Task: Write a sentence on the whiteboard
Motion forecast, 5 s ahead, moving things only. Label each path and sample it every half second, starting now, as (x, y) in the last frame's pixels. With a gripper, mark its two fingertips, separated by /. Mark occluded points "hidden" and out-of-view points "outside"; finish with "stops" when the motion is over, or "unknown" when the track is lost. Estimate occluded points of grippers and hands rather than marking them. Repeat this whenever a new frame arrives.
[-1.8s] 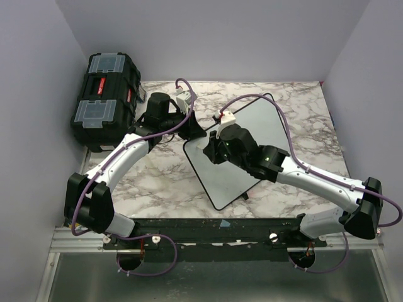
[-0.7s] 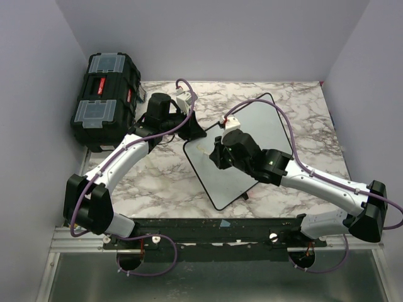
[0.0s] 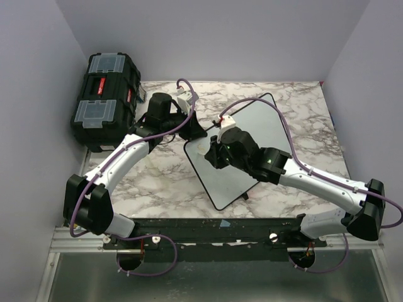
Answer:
white marker with yellow tip: (208, 159) (215, 151) (216, 150) (216, 151) (220, 150) (220, 148) (218, 147) (216, 147) (218, 152) (220, 156) (222, 155)
robot's right gripper: (207, 155)/(208, 154) (214, 144)/(215, 144) (214, 148)/(215, 148) (214, 149)/(215, 148) (220, 147)/(221, 147) (220, 146)/(221, 145) (215, 144)/(216, 144) (214, 144)/(215, 144) (217, 150)/(218, 149) (219, 154)/(220, 153) (220, 153)/(221, 153)

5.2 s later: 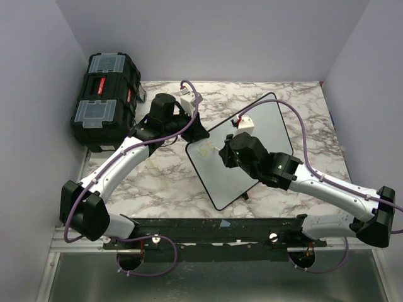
white marker with yellow tip: (223, 154) (230, 147) (228, 147) (226, 148) (226, 147) (226, 144) (224, 146) (225, 152) (229, 151) (232, 147) (231, 139)
robot's right gripper: (222, 151)/(223, 151) (230, 143)/(232, 143) (225, 144)/(226, 144) (224, 146)/(225, 146) (226, 145)/(227, 145) (224, 140)/(225, 140) (220, 143)/(221, 143) (223, 149)/(224, 149) (229, 148)/(230, 148) (231, 143)/(232, 143) (229, 135)/(230, 135)

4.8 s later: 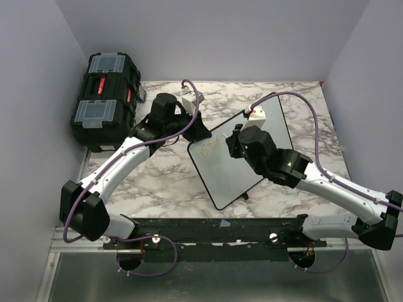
white marker with yellow tip: (230, 141) (232, 135) (232, 136) (234, 143) (237, 151) (238, 147) (236, 141) (233, 137) (236, 137) (236, 143) (236, 142)
robot's right gripper: (229, 138)/(230, 138) (231, 133)/(232, 133) (230, 133)/(232, 133) (232, 139)/(233, 139) (235, 148)/(236, 148) (238, 145)/(239, 145) (231, 136)/(232, 136) (233, 133)/(234, 133) (235, 134)/(236, 134) (234, 141)/(235, 141) (233, 139)/(234, 139)

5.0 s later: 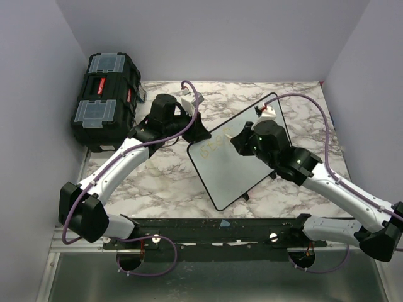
white marker with yellow tip: (236, 142) (254, 137) (250, 143) (247, 146) (246, 147) (245, 137) (240, 117) (236, 114) stops
robot's left gripper: (210, 134)/(211, 134) (209, 133)/(210, 134) (205, 135)/(205, 136) stops
robot's right gripper: (233, 139)/(234, 139) (251, 135)/(252, 135) (248, 140)/(249, 140) (245, 145)/(246, 145) (244, 145)/(245, 145) (243, 139)/(244, 139) (237, 113)/(237, 114) (233, 110)/(233, 111) (231, 111)/(231, 111) (233, 109)/(233, 109) (233, 108)/(234, 109)

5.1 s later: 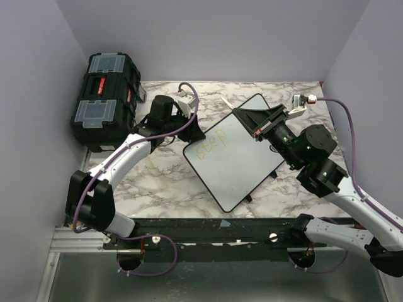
white marker with yellow tip: (237, 112) (245, 121) (247, 130) (248, 136) (247, 141) (241, 156) (234, 170) (222, 178) (218, 178) (222, 174) (223, 171)
robot's left gripper: (202, 134)/(205, 136) (195, 125)/(203, 129) (202, 127)/(206, 129) (208, 133)/(210, 134) (211, 133)/(211, 133) (212, 133)/(213, 133) stops
robot's right gripper: (235, 109)/(235, 110) (244, 119)/(245, 120) (246, 128)/(246, 129) (246, 134)/(247, 134) (246, 137)/(247, 138) (242, 152)/(243, 152) (232, 171)/(233, 171) (219, 180)/(220, 180) (215, 177)/(216, 177) (220, 172)/(222, 172) (221, 167)/(223, 167)

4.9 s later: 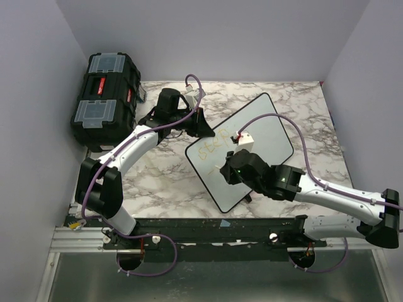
robot's right gripper: (222, 169)/(223, 169) (216, 168)/(217, 168) (217, 170)/(218, 170) (223, 180)/(224, 180) (228, 180)/(229, 180) (230, 167)/(231, 167) (227, 168)/(228, 168) (226, 173)/(228, 172) (232, 174)/(233, 174) (229, 167)/(231, 167) (226, 165)/(227, 165)

